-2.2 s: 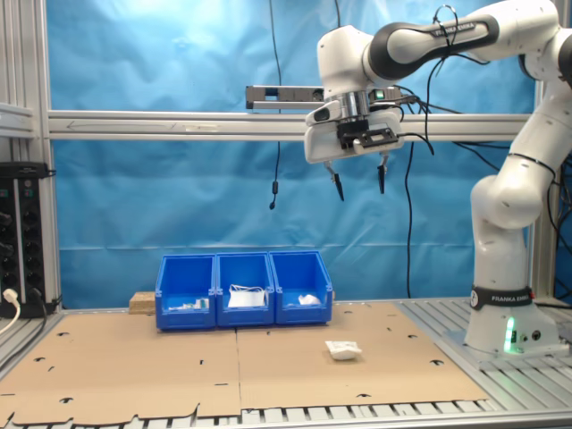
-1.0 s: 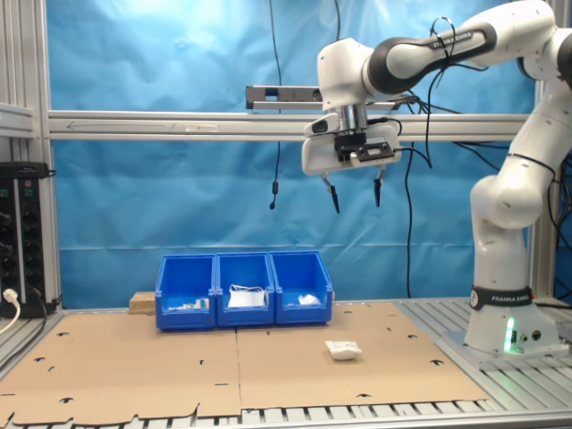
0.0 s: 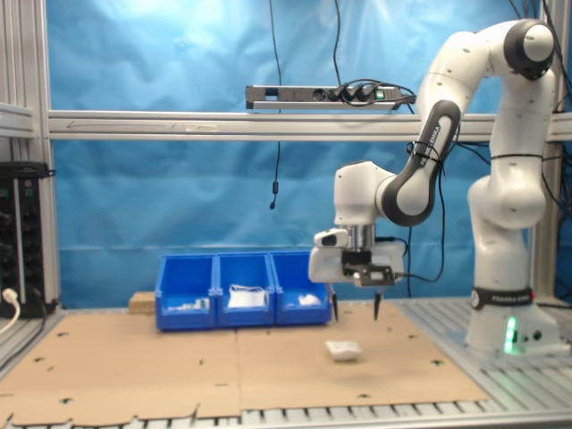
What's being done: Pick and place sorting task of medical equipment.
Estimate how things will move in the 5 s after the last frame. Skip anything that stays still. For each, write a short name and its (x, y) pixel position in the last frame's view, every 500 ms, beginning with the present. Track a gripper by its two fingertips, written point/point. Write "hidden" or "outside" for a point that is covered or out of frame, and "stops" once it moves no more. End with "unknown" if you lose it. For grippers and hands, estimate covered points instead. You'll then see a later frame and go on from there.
gripper: (337, 317)/(374, 316) (336, 343)/(372, 344) (327, 346)/(362, 350) (321, 342)/(355, 347) (322, 343)/(356, 348) (321, 342)/(355, 348) (327, 345)/(362, 350) stops

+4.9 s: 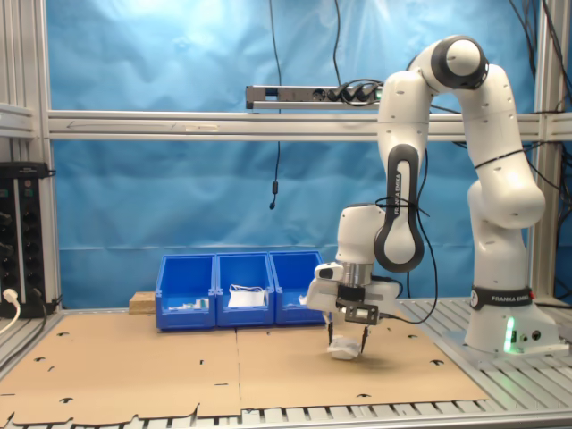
white wrapped gauze roll: (344, 348) (347, 344) (345, 334) (337, 307) (335, 272) (327, 242) (320, 235) (312, 248) (300, 252) (289, 254) (289, 255)
gripper: (329, 346)/(364, 351) (339, 348)/(353, 350) (340, 343)/(344, 344) (331, 317)/(334, 318) (331, 283)/(336, 283) (323, 248)/(327, 249) (322, 239)/(326, 239) (317, 253)/(321, 253) (296, 262)/(299, 263) (289, 261)/(293, 261) (292, 260)/(295, 260)

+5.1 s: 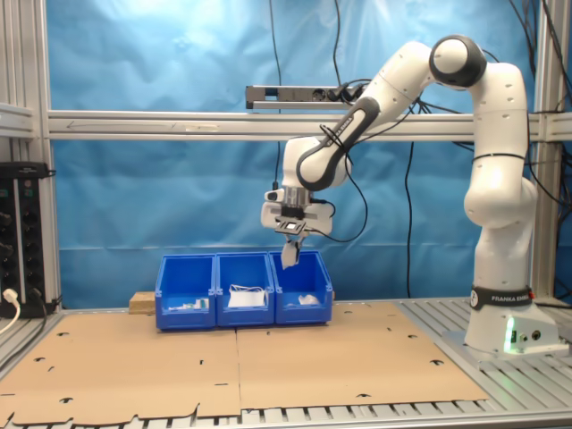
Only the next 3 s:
white wrapped gauze roll: (290, 255) (290, 256) (290, 256) (292, 267) (298, 296) stops
gripper: (292, 260)/(296, 261) (294, 262)/(297, 262) (294, 262)/(297, 262) (294, 262)/(297, 262) (289, 261)/(302, 263) (284, 247)/(312, 251) (292, 228)/(324, 230)

